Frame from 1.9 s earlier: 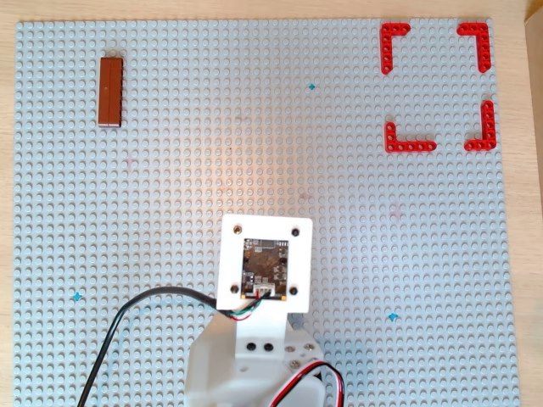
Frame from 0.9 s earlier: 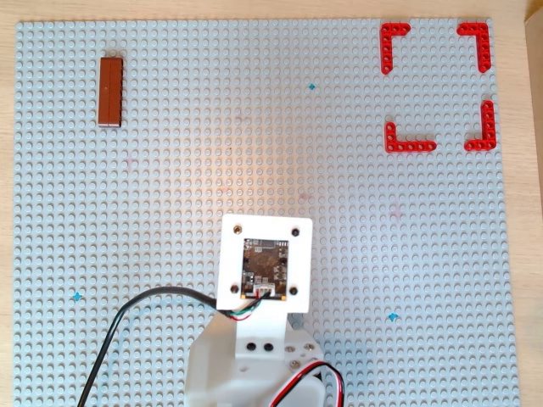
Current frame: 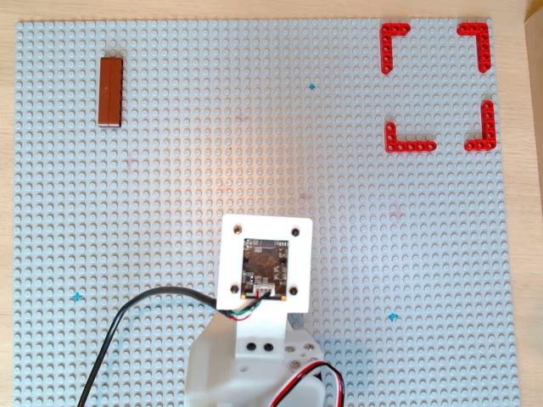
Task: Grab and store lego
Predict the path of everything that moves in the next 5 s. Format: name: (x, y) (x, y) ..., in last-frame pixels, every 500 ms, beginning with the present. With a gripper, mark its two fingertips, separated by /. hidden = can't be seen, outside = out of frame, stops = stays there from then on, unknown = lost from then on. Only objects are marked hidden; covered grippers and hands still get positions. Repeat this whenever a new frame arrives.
robot gripper: (235, 273)/(246, 273) (231, 270)/(242, 270) (208, 254)/(221, 254) (158, 211)/(177, 211) (83, 143)/(104, 143) (56, 98)/(82, 96) (67, 93)/(101, 88) (77, 93)/(116, 88) (84, 93)/(128, 88) (92, 97)/(133, 92) (97, 96)/(128, 93)

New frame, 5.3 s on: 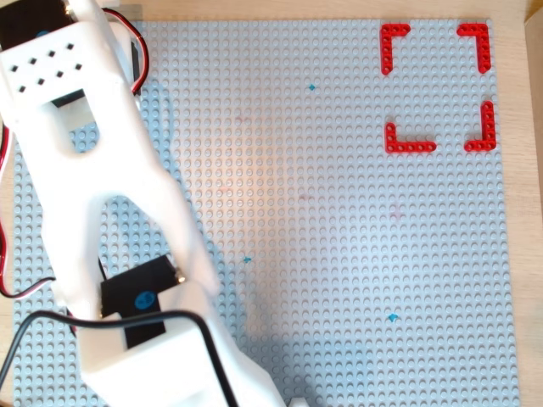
robot gripper: (99, 95)/(123, 93) (91, 75)/(115, 73) (76, 38)/(104, 36) (140, 27)/(169, 26) (278, 35)/(307, 36) (393, 57)/(419, 58) (421, 79)/(446, 81) (424, 99)/(451, 101) (416, 101)/(450, 103) (393, 91)/(430, 94) (354, 95)/(392, 98)

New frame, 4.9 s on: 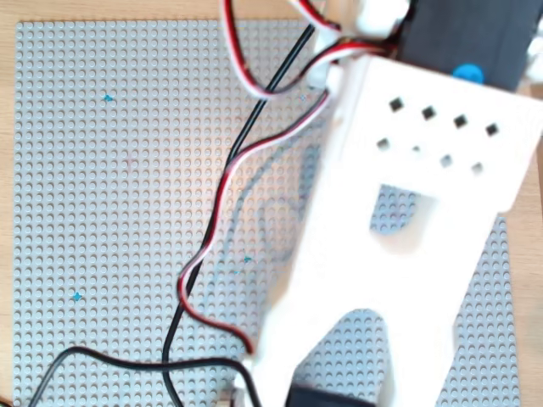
robot gripper: (375, 84)/(414, 87) (271, 139)/(303, 141) (246, 239)/(270, 240) (240, 301)/(256, 302) (242, 303)/(257, 303) stops

